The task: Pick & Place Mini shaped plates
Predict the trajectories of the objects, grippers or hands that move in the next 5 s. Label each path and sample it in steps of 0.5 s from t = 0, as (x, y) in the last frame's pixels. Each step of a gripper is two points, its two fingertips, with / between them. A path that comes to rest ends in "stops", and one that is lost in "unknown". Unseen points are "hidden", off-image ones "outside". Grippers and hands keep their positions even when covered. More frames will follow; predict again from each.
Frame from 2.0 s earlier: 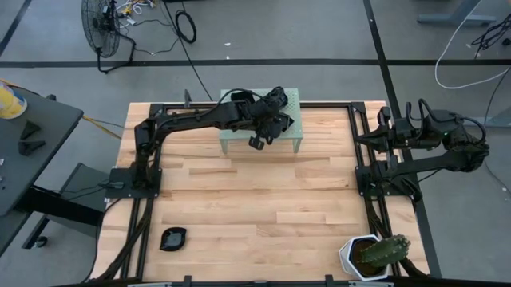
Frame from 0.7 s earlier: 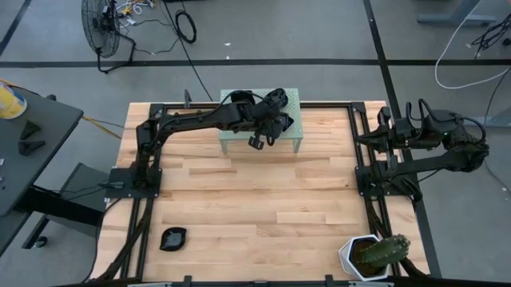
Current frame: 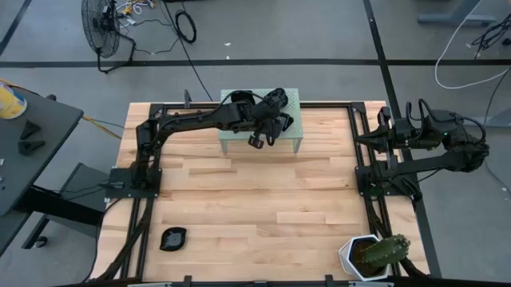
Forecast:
robot's left gripper: (274, 122)/(274, 122) (276, 120)/(276, 121) (279, 123)/(279, 124) (279, 120)/(278, 124) (277, 114)/(274, 120) (279, 116)/(277, 122) (278, 115)/(276, 122) (265, 130)/(264, 138) (262, 149)/(261, 156) (258, 171)/(256, 178) (230, 191)/(227, 198)

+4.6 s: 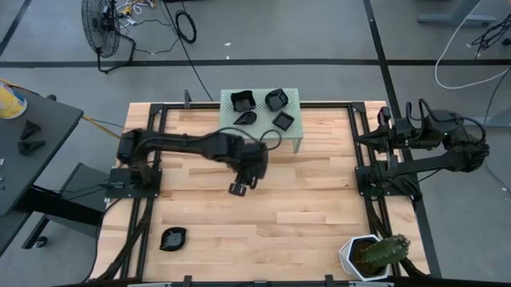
black leaf-shaped plate: (173, 239) (173, 239) (173, 239) (173, 239) (173, 239) (174, 240) (174, 240) (174, 241) (174, 242) (176, 245) (194, 228)
robot's left gripper: (256, 173)/(254, 180) (225, 194)/(222, 201) (189, 214)/(187, 220) (175, 221)/(174, 227) (173, 226)/(172, 232) (181, 224)/(181, 230) (181, 228)/(180, 234) (180, 230)/(180, 233) (180, 231)/(180, 232) (179, 236)/(179, 236) (193, 220)/(193, 220)

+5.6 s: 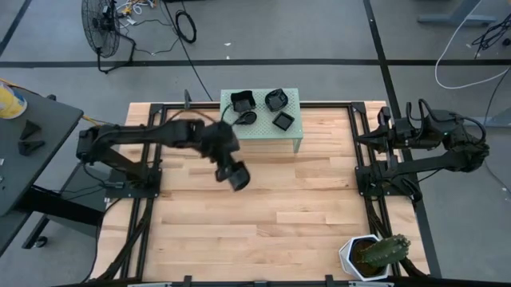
black leaf-shaped plate: (238, 177) (262, 128) (274, 101) stops
robot's left gripper: (236, 166)/(236, 166) (259, 120)/(259, 120) (270, 85)/(270, 85) (271, 86)/(271, 86) (272, 87)/(272, 87) (271, 80)/(273, 85) (271, 69)/(273, 75) (274, 102)/(274, 102) (286, 143)/(286, 143) (271, 162)/(271, 163) (244, 174)/(244, 174)

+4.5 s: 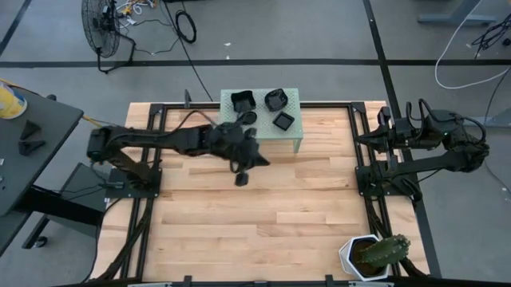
robot's left gripper: (271, 162)/(271, 163) (244, 174)/(244, 174) (221, 188)/(221, 189) (210, 191)/(210, 191) (206, 183)/(206, 183) (202, 181)/(202, 181) (198, 179)/(198, 179) (196, 175)/(196, 175) stops

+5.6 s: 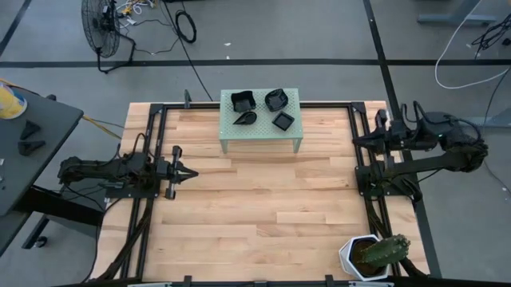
robot's right gripper: (353, 141)/(353, 141) (331, 159)/(331, 159) (324, 166)/(324, 166) (319, 170)/(319, 170) stops

